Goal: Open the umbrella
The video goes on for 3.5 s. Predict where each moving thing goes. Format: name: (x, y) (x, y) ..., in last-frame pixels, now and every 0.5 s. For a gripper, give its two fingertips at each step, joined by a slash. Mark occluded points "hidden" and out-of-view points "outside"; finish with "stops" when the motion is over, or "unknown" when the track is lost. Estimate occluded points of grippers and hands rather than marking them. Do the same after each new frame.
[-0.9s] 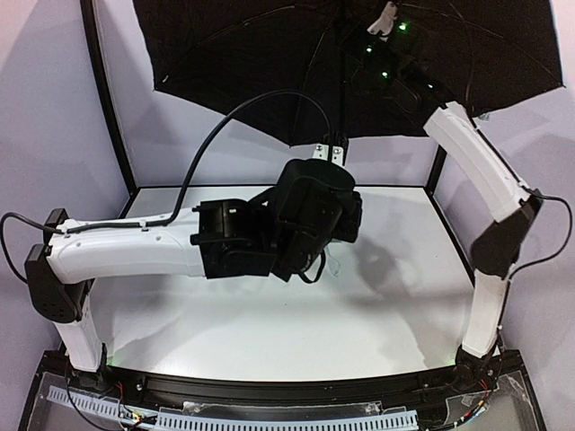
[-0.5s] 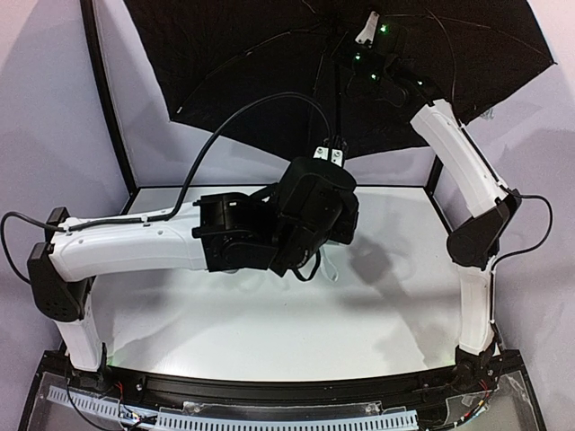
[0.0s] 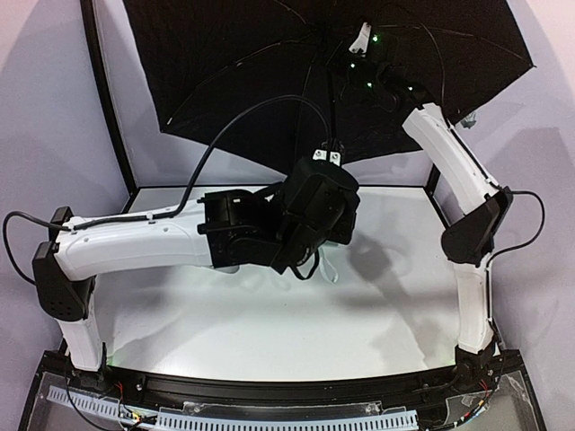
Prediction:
mint green umbrella with black lining: (325, 60) (345, 93) (365, 140) (365, 171) (360, 181) (359, 181) (359, 181) (364, 186)
left gripper: (330, 206)/(343, 208) (316, 267)/(329, 270) (316, 285)/(328, 289) (320, 272)/(349, 289) (303, 280)/(329, 284) (253, 315)/(255, 345) (114, 233)/(122, 251) (136, 233)/(141, 251)
right gripper: (326, 64)/(334, 57) (338, 96)/(348, 90) (358, 139)/(367, 132) (374, 192)/(388, 180) (407, 242)/(425, 238) (410, 282)/(430, 276) (422, 256)/(432, 249) (417, 242)/(429, 239)

